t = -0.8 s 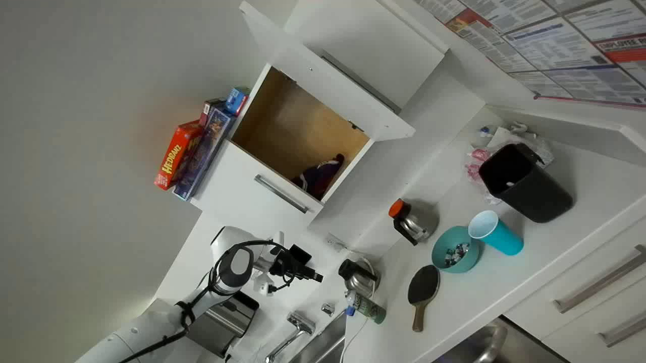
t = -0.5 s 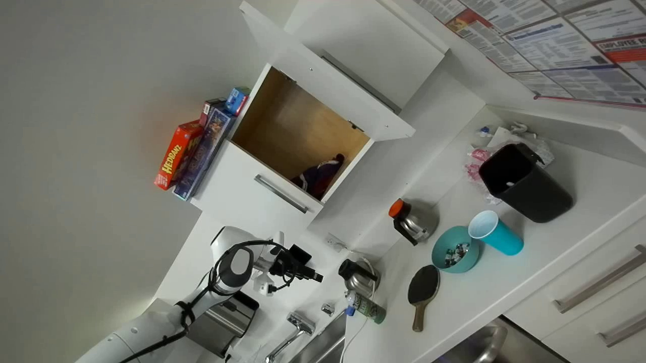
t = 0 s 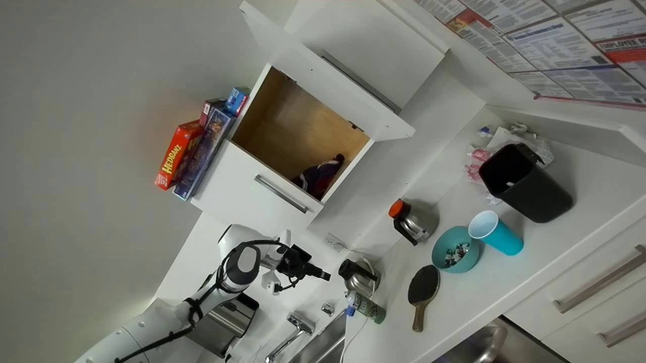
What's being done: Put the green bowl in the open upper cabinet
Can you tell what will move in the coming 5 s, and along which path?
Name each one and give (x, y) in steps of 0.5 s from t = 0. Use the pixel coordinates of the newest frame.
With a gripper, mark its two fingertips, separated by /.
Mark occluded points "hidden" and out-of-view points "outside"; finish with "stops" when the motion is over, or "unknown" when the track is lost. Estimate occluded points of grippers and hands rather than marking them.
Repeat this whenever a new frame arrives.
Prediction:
green bowl: (456, 250) (456, 250) (456, 250) (456, 250) (456, 250) (456, 250) (456, 250) (456, 245) (443, 233) (416, 214) (383, 197)
gripper: (329, 276)/(317, 273) (373, 273)/(362, 262) (411, 280)/(401, 262) (414, 281)/(404, 262) (436, 276)/(426, 255) (454, 277)/(445, 256) (464, 273)/(459, 261) (462, 263)/(461, 262) (450, 252)/(449, 251) (423, 235)/(422, 233) (390, 215)/(389, 214)

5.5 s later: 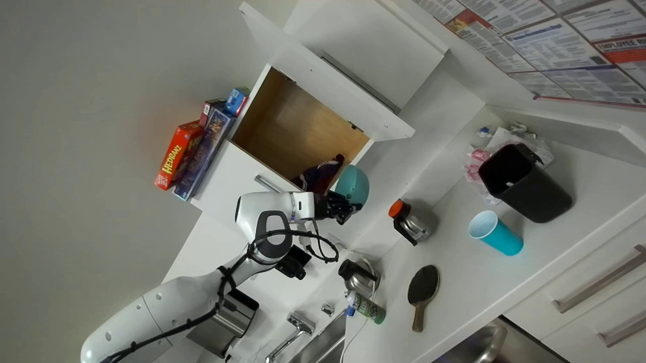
green bowl: (351, 188) (326, 186) (308, 178) (312, 174) (318, 170) (325, 167) (332, 163) stops
gripper: (360, 206)/(359, 205) (332, 201)/(332, 200) (313, 190)/(312, 189) (315, 183)/(314, 182) (330, 175)/(330, 174) (336, 170)/(336, 170) (339, 167)/(336, 165) (335, 165)/(327, 158) (320, 166)/(311, 158) (320, 173)/(315, 165) (346, 203)/(343, 195)

